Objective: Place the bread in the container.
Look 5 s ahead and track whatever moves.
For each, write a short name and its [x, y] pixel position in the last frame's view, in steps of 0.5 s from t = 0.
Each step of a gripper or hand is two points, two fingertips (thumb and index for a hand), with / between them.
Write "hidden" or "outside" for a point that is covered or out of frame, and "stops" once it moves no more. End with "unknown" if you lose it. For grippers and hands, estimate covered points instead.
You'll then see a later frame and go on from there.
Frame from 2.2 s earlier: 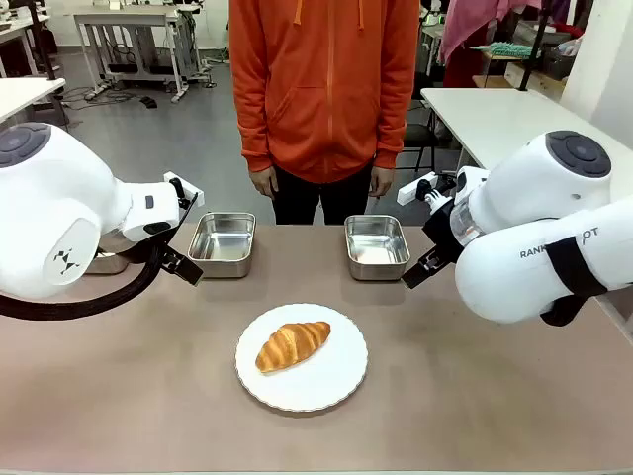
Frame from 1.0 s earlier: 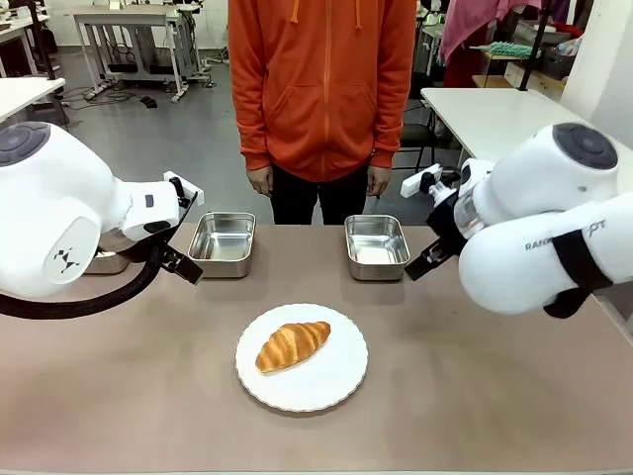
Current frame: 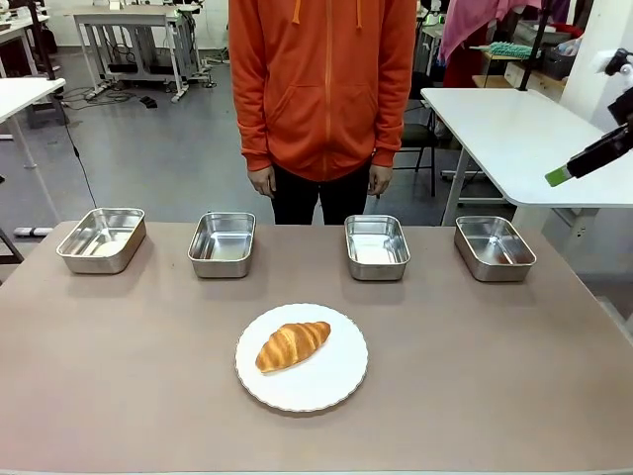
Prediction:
robot's right gripper: [571, 166]/[547, 180] [574, 167]/[550, 182] [601, 150]/[584, 160] [614, 148]/[607, 152] stops

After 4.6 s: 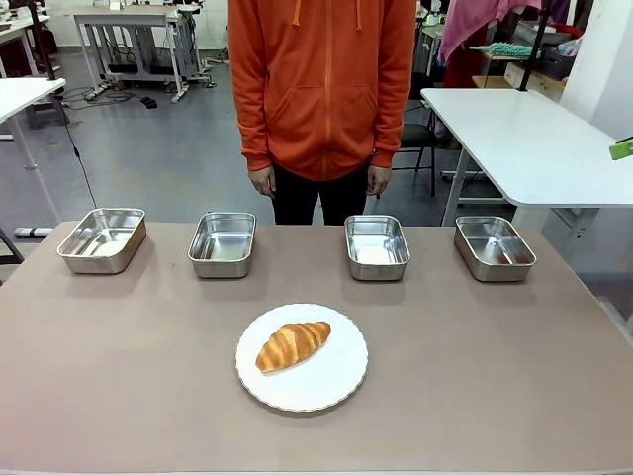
hand on the left: [275, 189]/[272, 197] [274, 191]/[272, 199] [273, 191]/[271, 199] [273, 191]/[271, 199] [274, 191]/[272, 199] [275, 191]/[273, 199] [277, 190]/[275, 198] [291, 188]/[289, 196] [307, 191]/[304, 198] [306, 190]/[303, 197] [291, 189]/[288, 196]
hand on the right: [369, 188]/[373, 195] [371, 189]/[375, 196] [371, 190]/[375, 197] [371, 190]/[375, 197] [371, 189]/[375, 196] [372, 189]/[376, 196] [413, 197]/[427, 206] [457, 206]/[477, 215] [463, 209]/[485, 217] stops
robot's right gripper: [617, 150]/[610, 153] [617, 150]/[610, 153] [617, 150]/[610, 153] [617, 150]/[610, 153] [617, 150]/[610, 153] [617, 150]/[610, 153] [617, 150]/[610, 153] [617, 150]/[610, 153] [617, 150]/[610, 153] [617, 150]/[610, 153] [560, 144]/[558, 151]

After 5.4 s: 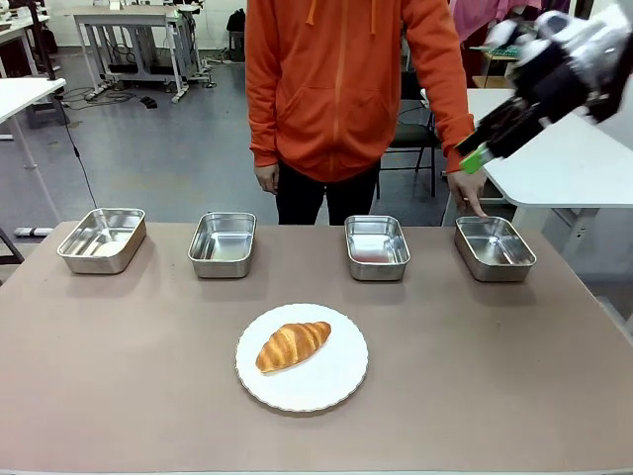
robot's right gripper: [450, 162]/[455, 175] [352, 259]/[370, 287] [354, 267]/[375, 295] [333, 275]/[355, 305] [293, 289]/[315, 324] [279, 308]/[303, 342] [276, 325]/[299, 359] [282, 333]/[305, 366] [284, 340]/[302, 367] [286, 341]/[300, 363] [286, 341]/[298, 361]

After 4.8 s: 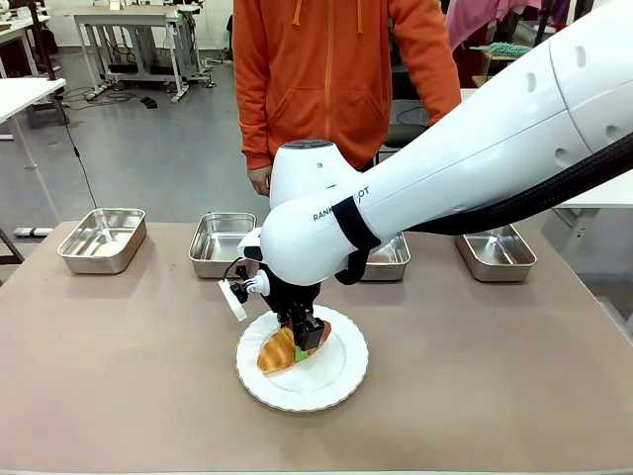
croissant: [294, 346] [300, 317] [365, 283] [445, 248] [472, 234] [478, 226] [505, 196] [504, 203] [502, 210] [499, 222] [496, 235]
robot's right gripper: [286, 341]/[298, 361] [289, 321]/[300, 341] [375, 236]/[372, 256] [480, 228]/[458, 243] [476, 229]/[455, 245] [478, 228]/[456, 243] [522, 189]/[496, 196] [511, 210]/[486, 211] [512, 212]/[486, 213] [509, 224]/[485, 224] [502, 241]/[479, 241]

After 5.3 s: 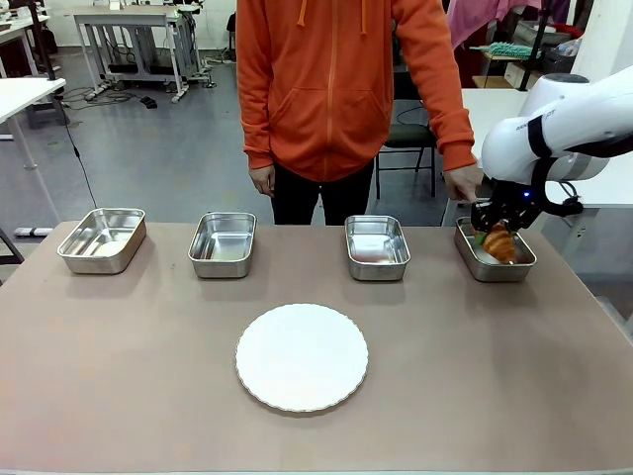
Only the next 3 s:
hand on the right: [454, 198]/[480, 213] [454, 198]/[480, 213] [454, 198]/[480, 213] [454, 198]/[480, 213] [454, 200]/[485, 217] [382, 195]/[385, 201] [375, 198]/[378, 204]
robot's right gripper: [509, 240]/[477, 240] [514, 235]/[476, 235] [515, 234]/[476, 235] [515, 234]/[476, 235] [518, 219]/[476, 216] [528, 251]/[479, 247] [531, 278]/[480, 277]

